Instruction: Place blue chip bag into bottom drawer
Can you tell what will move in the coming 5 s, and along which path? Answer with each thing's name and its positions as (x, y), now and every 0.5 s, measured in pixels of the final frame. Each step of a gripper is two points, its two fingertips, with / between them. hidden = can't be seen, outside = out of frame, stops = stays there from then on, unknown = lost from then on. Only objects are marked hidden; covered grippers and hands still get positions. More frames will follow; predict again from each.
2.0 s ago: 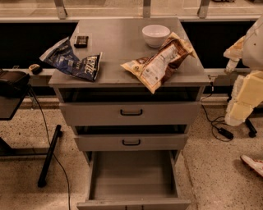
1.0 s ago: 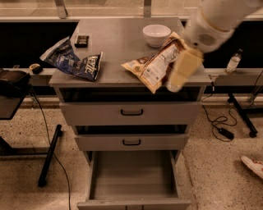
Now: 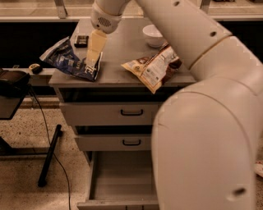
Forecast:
robot gripper: (90, 64)/(97, 27) (82, 72)/(87, 39) (79, 76)/(84, 48) (86, 66)/(88, 58) (103, 50)/(104, 46) (127, 43)/(126, 39) (127, 46)/(126, 42) (101, 55)/(103, 42) (85, 67)/(87, 44) (74, 65)/(78, 48) (69, 62)/(71, 56)

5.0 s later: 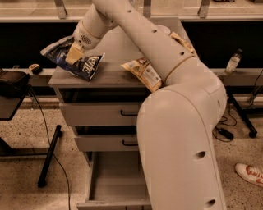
blue chip bag: (72, 59) (77, 54) (84, 44) (95, 44) (108, 65) (107, 77) (111, 111) (113, 130) (121, 141) (131, 168) (145, 179)
robot gripper: (69, 62)/(71, 56) (75, 54)/(77, 50) (84, 44)/(83, 39) (94, 43)/(92, 38) (106, 65)/(104, 60) (104, 77)/(103, 73) (106, 112)/(106, 107) (108, 129)/(108, 126) (116, 140)/(116, 136) (129, 166)/(129, 162) (143, 177)/(143, 174)

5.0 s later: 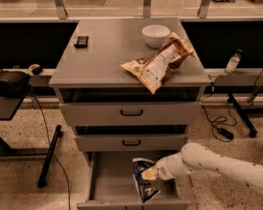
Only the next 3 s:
blue chip bag: (145, 179) (145, 179) (146, 171) (144, 166) (134, 174) stops
robot gripper: (143, 177)/(143, 174) (143, 177)/(143, 174) (144, 169)/(144, 167) (142, 165)/(142, 162) (132, 173)/(133, 170) (131, 172)/(131, 170) (130, 172)/(131, 169)

